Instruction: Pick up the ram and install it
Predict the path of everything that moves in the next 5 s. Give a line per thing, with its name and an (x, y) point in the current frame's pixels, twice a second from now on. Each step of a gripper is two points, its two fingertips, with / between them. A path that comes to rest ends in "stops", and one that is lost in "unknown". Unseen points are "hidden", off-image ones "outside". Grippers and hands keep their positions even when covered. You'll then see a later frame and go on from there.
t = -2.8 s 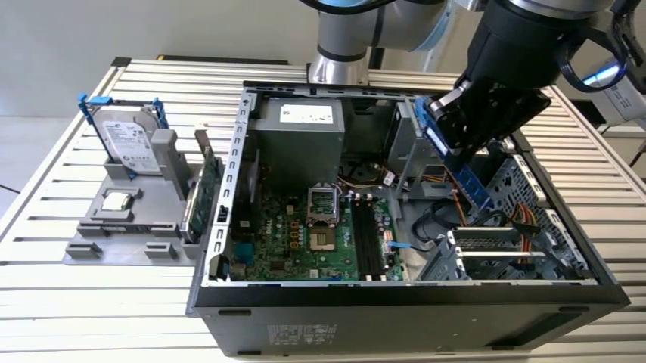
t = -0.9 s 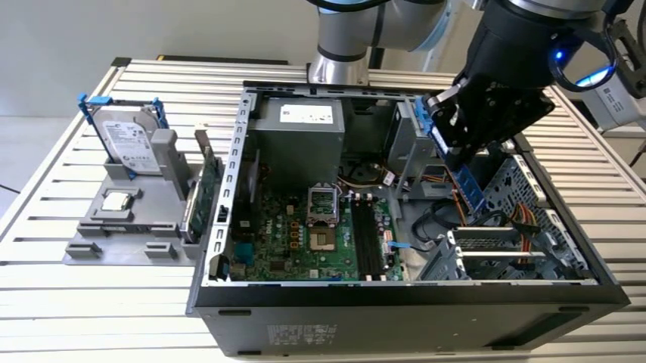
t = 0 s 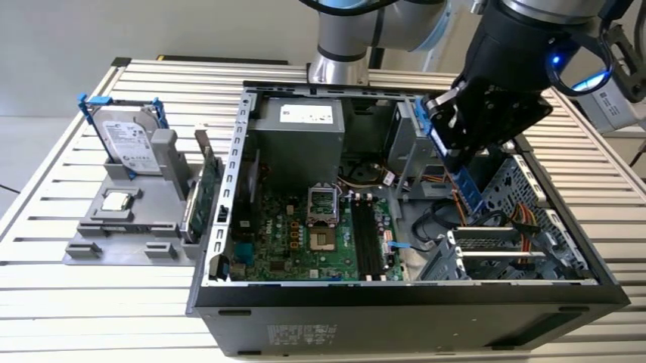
RAM stick: (453, 164) (452, 166) (451, 167) (450, 169) (449, 170) (449, 172) (448, 173) (447, 175) (446, 177) stops
gripper: (455, 166)/(455, 166) (454, 167)/(454, 167) (453, 169)/(453, 169) (452, 170)/(452, 170) (452, 172)/(452, 172) (451, 174)/(451, 174) (450, 175)/(450, 175) (448, 177)/(448, 177) (447, 179)/(447, 179) stops

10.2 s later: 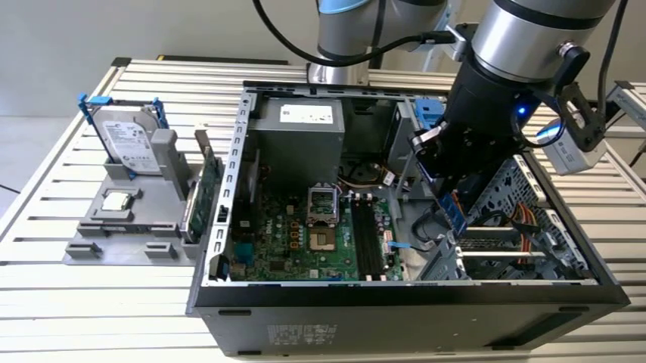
RAM stick: (440, 188) (440, 188) (440, 188) (441, 186) (441, 184) (439, 182) (438, 179) (434, 180) (430, 181) (427, 178) (420, 180)
gripper: (441, 190)/(441, 190) (441, 190)/(441, 190) (441, 190)/(441, 190) (441, 190)/(441, 190) (442, 188)/(442, 188) (441, 186)/(441, 186) (439, 183)/(439, 183) (433, 185)/(433, 185) (429, 183)/(429, 183) (427, 183)/(427, 183) (425, 188)/(425, 188)

